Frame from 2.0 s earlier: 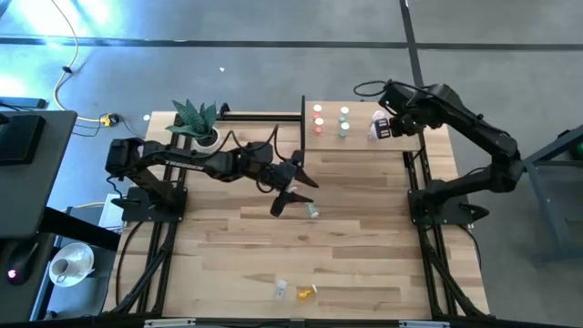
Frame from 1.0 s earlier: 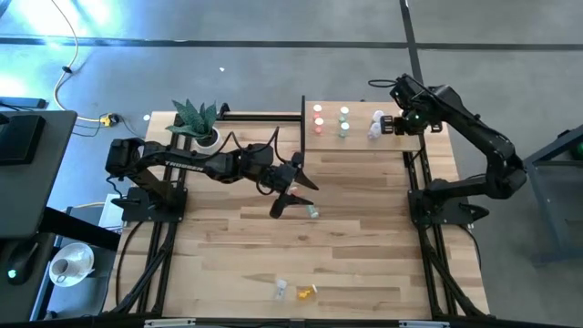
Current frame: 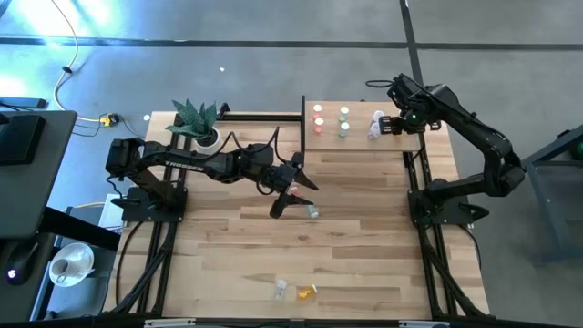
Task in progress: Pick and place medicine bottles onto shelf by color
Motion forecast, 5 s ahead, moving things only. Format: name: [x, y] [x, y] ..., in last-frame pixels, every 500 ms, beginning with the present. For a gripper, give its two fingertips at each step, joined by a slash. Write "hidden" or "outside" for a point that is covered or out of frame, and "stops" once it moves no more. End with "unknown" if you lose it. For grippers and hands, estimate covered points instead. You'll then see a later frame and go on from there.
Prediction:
robot's left gripper: [318, 190]/[313, 203] [318, 189]/[314, 202] [310, 187]/[307, 200] [293, 199]/[291, 211] [276, 201]/[275, 212] [266, 205]/[265, 215] [262, 198]/[262, 208] stops
robot's right gripper: [397, 132]/[406, 132] [398, 126]/[408, 126] [400, 134]/[410, 132] [391, 163]/[399, 158] [353, 194]/[357, 188] [325, 204]/[328, 195] [315, 204]/[318, 194] [310, 211]/[318, 200] [309, 216]/[317, 205] [312, 214]/[317, 207] [318, 216]/[319, 212]

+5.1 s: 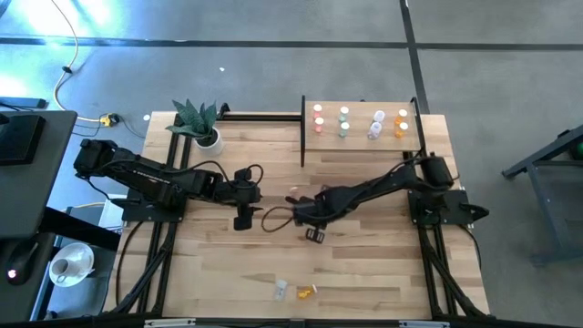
green pill bottle: hidden hidden [300, 214] hidden hidden hidden hidden [299, 190] [301, 185] [308, 193] [308, 199]
robot's left gripper: [261, 198]/[261, 208] [263, 195]/[265, 209] [279, 202]/[278, 216] [291, 204]/[290, 218] [298, 204]/[298, 217] [298, 207]/[298, 214] [298, 206]/[298, 211] [299, 186]/[299, 191] [301, 182]/[300, 188] [306, 192]/[305, 198] [308, 199]/[307, 206]
robot's right gripper: [316, 218]/[317, 214] [308, 221]/[307, 216] [305, 210]/[302, 206] [303, 206]/[300, 203] [302, 205]/[300, 202] [303, 205]/[300, 202] [303, 207]/[298, 202] [307, 195]/[303, 188] [319, 170]/[322, 158] [310, 193]/[309, 180] [312, 205]/[310, 192]

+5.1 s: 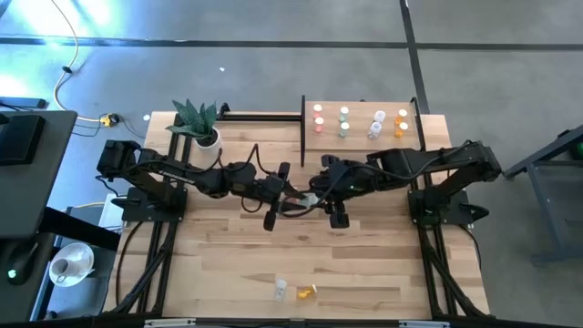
robot's left gripper: [309, 200]/[307, 206] [310, 196]/[309, 203] [310, 193]/[309, 204] [302, 180]/[302, 197] [285, 179]/[283, 197] [275, 176]/[272, 193] stops
robot's right gripper: [312, 205]/[310, 192] [312, 200]/[311, 192] [313, 199]/[312, 192] [327, 172]/[328, 165] [343, 120]/[348, 114] [342, 143]/[346, 138] [347, 143]/[351, 138] [345, 137]/[349, 132] [346, 138]/[350, 134] [341, 126]/[346, 123] [342, 136]/[347, 132]

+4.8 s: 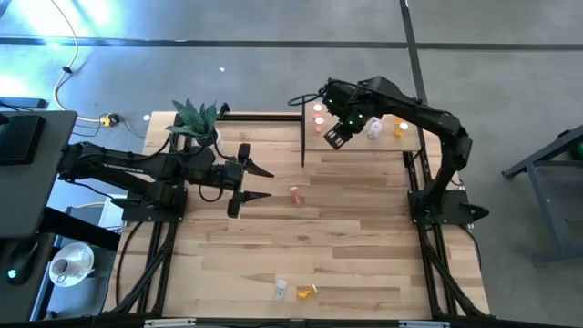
robot's left gripper: [274, 177]/[272, 194] [274, 178]/[271, 195] [274, 178]/[271, 195] [274, 178]/[271, 195] [274, 178]/[271, 195] [274, 178]/[271, 195] [272, 181]/[269, 198] [268, 184]/[267, 200] [266, 188]/[265, 203] stops
robot's right gripper: [342, 136]/[346, 132] [342, 135]/[346, 132] [343, 136]/[347, 133] [343, 137]/[347, 134] [343, 136]/[350, 131] [345, 135]/[352, 129] [346, 144]/[352, 137] [342, 174]/[347, 166] [313, 194]/[319, 187] [297, 195]/[304, 187] [293, 201]/[300, 193]

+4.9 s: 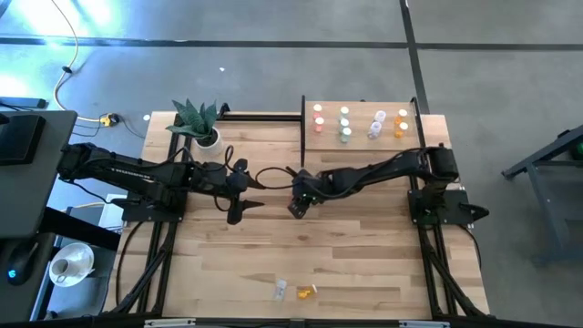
pink pill bottle: hidden hidden hidden hidden hidden [286, 205] [279, 212] [272, 219] [271, 212] stops
robot's left gripper: [265, 189]/[264, 204] [265, 190]/[264, 204] [265, 190]/[264, 204] [264, 190]/[262, 205] [268, 194]/[266, 209] [264, 189]/[261, 205] [271, 194]/[267, 211] [279, 206]/[273, 222] stops
robot's right gripper: [294, 201]/[302, 193] [292, 200]/[300, 192] [297, 200]/[302, 195] [297, 195]/[299, 191] [295, 198]/[296, 193] [285, 212]/[285, 206] [274, 219]/[274, 214] stops

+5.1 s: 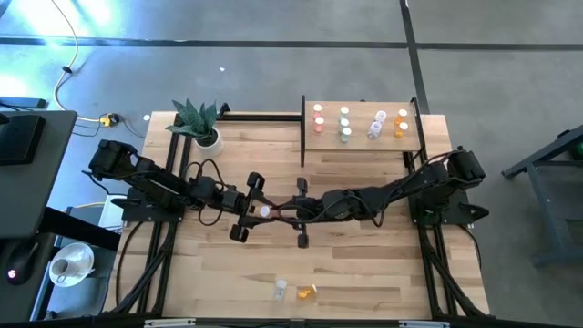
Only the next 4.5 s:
pink pill bottle: [270, 212] [270, 212] [273, 210] [279, 210] [286, 213] [290, 216] stops
robot's left gripper: [279, 207]/[276, 219] [279, 209]/[277, 217] [281, 209]/[279, 216] [282, 205]/[282, 211] [289, 210]/[288, 217] [297, 214]/[297, 220] [299, 214]/[298, 220] [300, 213]/[299, 220] [300, 212]/[300, 220] [296, 208]/[295, 222]
robot's right gripper: [271, 218]/[271, 212] [271, 217]/[271, 212] [275, 218]/[275, 205] [298, 217]/[300, 205] [291, 219]/[292, 207] [291, 222]/[292, 210] [294, 222]/[294, 210] stops

